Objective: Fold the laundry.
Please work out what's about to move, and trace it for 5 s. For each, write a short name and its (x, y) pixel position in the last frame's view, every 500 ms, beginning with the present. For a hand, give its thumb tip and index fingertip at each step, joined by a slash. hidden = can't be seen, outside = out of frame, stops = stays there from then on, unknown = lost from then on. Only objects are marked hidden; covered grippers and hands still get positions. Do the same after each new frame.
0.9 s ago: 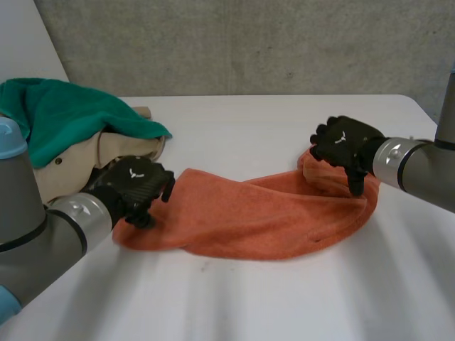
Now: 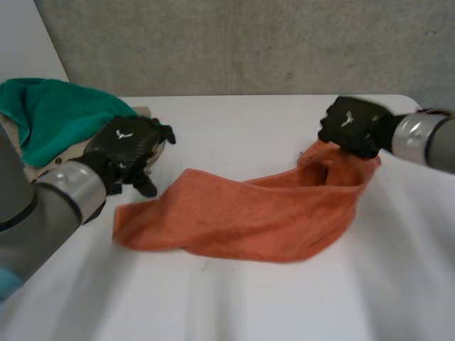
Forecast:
orange towel: (252, 210) (245, 213) (238, 217) (233, 215) (252, 170) (249, 99) (238, 166) (234, 197) (257, 190) (284, 117) (280, 120)
left robot hand: (152, 193)/(173, 142) (164, 202)/(184, 153) (176, 211)/(196, 163) (152, 223)/(173, 169) (222, 222)/(247, 170) (149, 64)/(154, 43) (146, 160)/(158, 131) (137, 203)/(153, 172) (121, 167)/(134, 142) outside (151, 192)/(161, 168)
right robot hand: (351, 152)/(323, 139) (351, 189)/(310, 163) (351, 226)/(296, 188) (279, 225)/(252, 211) (315, 101)/(288, 68) (365, 69)/(358, 39) (349, 148)/(336, 123) (352, 183)/(335, 159) (385, 155)/(367, 130) (421, 74)/(408, 60) (398, 120)/(389, 107)

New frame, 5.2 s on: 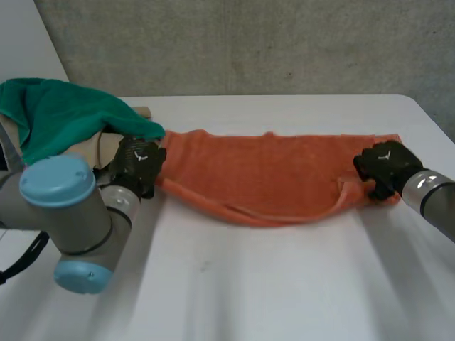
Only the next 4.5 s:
orange towel: (277, 175) (288, 181) (288, 181) (286, 182) (283, 183) (282, 195) (278, 225) (286, 130) (288, 112) (288, 193)
left robot hand: (151, 192)/(161, 168) (144, 188)/(152, 165) (141, 186)/(148, 164) (134, 188)/(143, 167) (132, 192)/(142, 172) (132, 200)/(145, 178) (124, 223)/(145, 198) (129, 108)/(140, 86) (127, 136)/(138, 112) (135, 245)/(154, 222)
right robot hand: (373, 196)/(363, 178) (385, 198)/(343, 171) (379, 193)/(346, 172) (375, 184)/(348, 162) (368, 199)/(339, 177) (385, 206)/(363, 191) (437, 217)/(417, 203) (444, 106)/(432, 83) (448, 121)/(439, 98) (453, 215)/(439, 200)

